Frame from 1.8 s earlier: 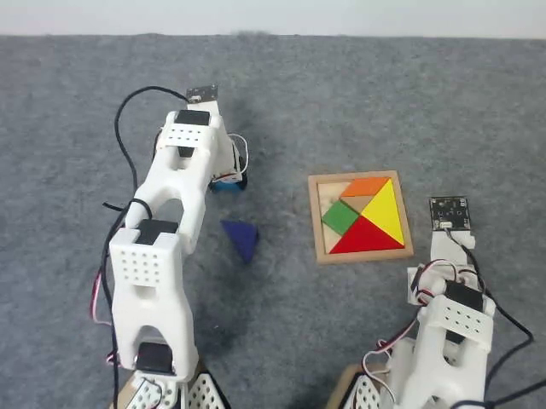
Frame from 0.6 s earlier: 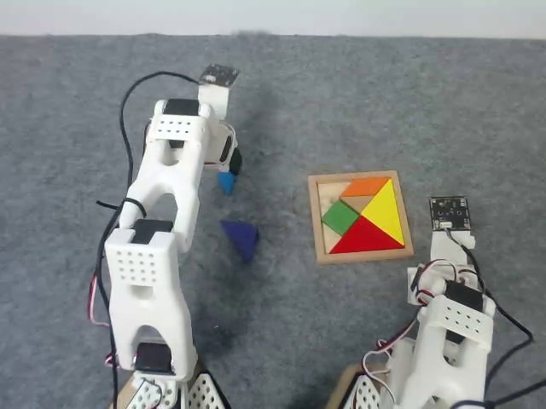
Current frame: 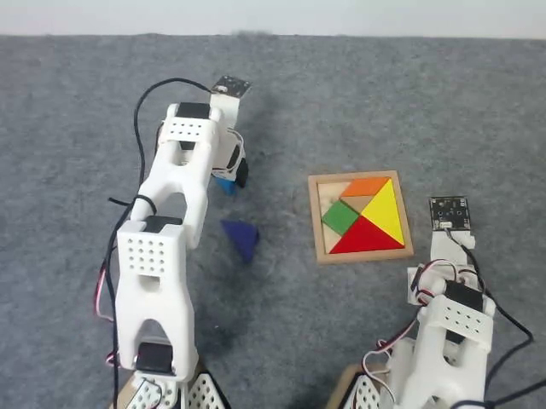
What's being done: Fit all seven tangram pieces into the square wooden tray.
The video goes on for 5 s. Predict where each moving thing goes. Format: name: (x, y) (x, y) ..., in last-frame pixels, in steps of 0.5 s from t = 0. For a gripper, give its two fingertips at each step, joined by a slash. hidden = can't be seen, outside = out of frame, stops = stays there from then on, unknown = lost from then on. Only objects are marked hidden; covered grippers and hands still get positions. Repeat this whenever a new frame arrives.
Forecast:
small light blue triangle: (226, 183) (244, 190) hidden (247, 195) (245, 198) (262, 193) (303, 224) hidden hidden (334, 232) (335, 231)
left gripper: (218, 176)/(240, 186) (236, 182)/(257, 191) (260, 186)/(281, 197) (244, 182)/(264, 193) (238, 189)/(258, 201) (254, 185)/(273, 197) (299, 215)/(313, 233) (312, 225)/(317, 246) (321, 221)/(317, 241) (336, 221)/(324, 236) (338, 209)/(329, 225)

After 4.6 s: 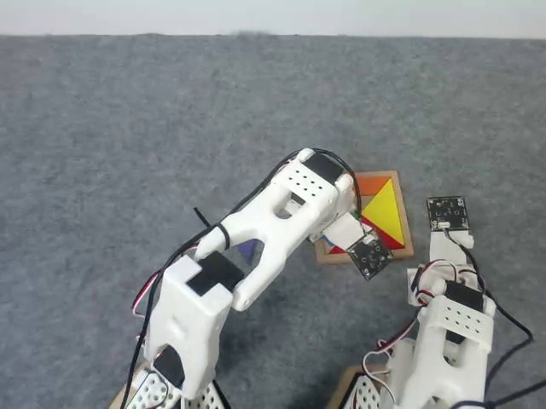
left gripper: (340, 221)/(326, 235) (338, 205)/(329, 223) (337, 190)/(333, 210) (324, 177)/(328, 197) (289, 187)/(304, 199) (307, 219)/(319, 228) (336, 234)/(345, 243) (337, 234)/(346, 243) (332, 235)/(340, 243) (321, 236)/(330, 244) (315, 232)/(324, 240)

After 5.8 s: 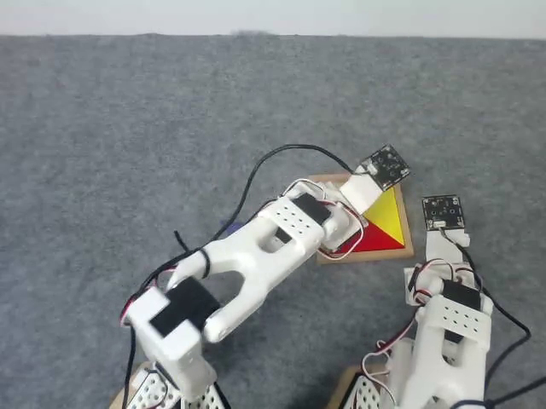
small light blue triangle: hidden hidden (329, 237) (327, 238) (325, 238) (311, 243) (304, 245) stops
dark purple triangle: (242, 238) (242, 238) (242, 238) hidden hidden (242, 238) (242, 238) (244, 244) (246, 249) stops
square wooden tray: (360, 217) (360, 217) (360, 217) (358, 218) (356, 218) (342, 222) (335, 225) stops
left gripper: (328, 229)/(336, 238) (309, 221)/(317, 229) (290, 212)/(299, 220) (302, 208)/(311, 215) (314, 203)/(323, 210) (304, 204)/(312, 211) (264, 196)/(273, 202) (241, 214)/(251, 221) (220, 240)/(231, 247) (223, 251)/(232, 269) (241, 240)/(246, 270)

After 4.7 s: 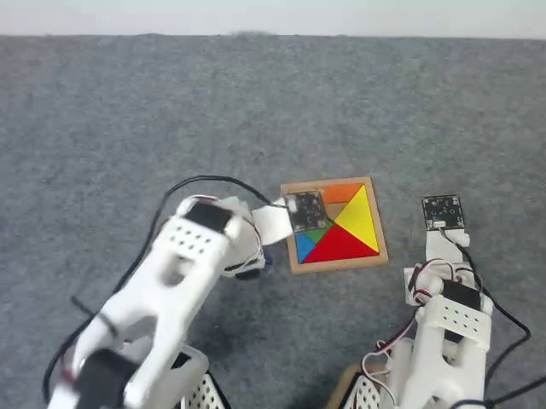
dark purple triangle: (247, 250) (247, 250) (264, 248) hidden hidden hidden hidden hidden hidden hidden hidden
left gripper: (241, 247)/(247, 274) (241, 236)/(246, 268) (248, 237)/(250, 262) (250, 235)/(254, 259) (252, 233)/(257, 256) (263, 216)/(271, 237) (282, 191)/(291, 211) (287, 191)/(296, 211) (289, 194)/(297, 213) (290, 195)/(298, 212) (273, 197)/(282, 210)

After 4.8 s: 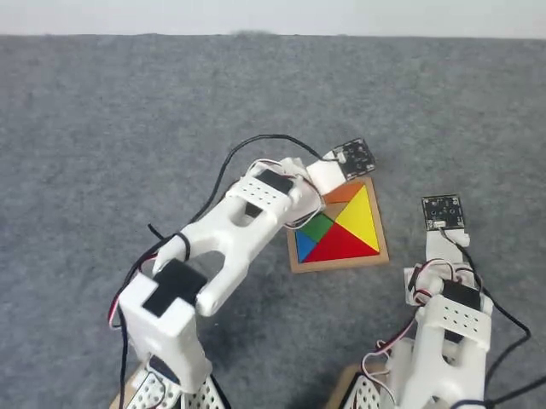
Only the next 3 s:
left gripper: (293, 197)/(300, 212) (244, 196)/(256, 207) (196, 196)/(211, 202) (149, 211)/(166, 214) (153, 237)/(167, 239) (161, 258)/(175, 259) (162, 262)/(176, 263)
right gripper: (427, 270)/(415, 270) (427, 271)/(416, 271) (427, 271)/(416, 271) (419, 271)/(408, 272) (410, 278)/(399, 279) stops

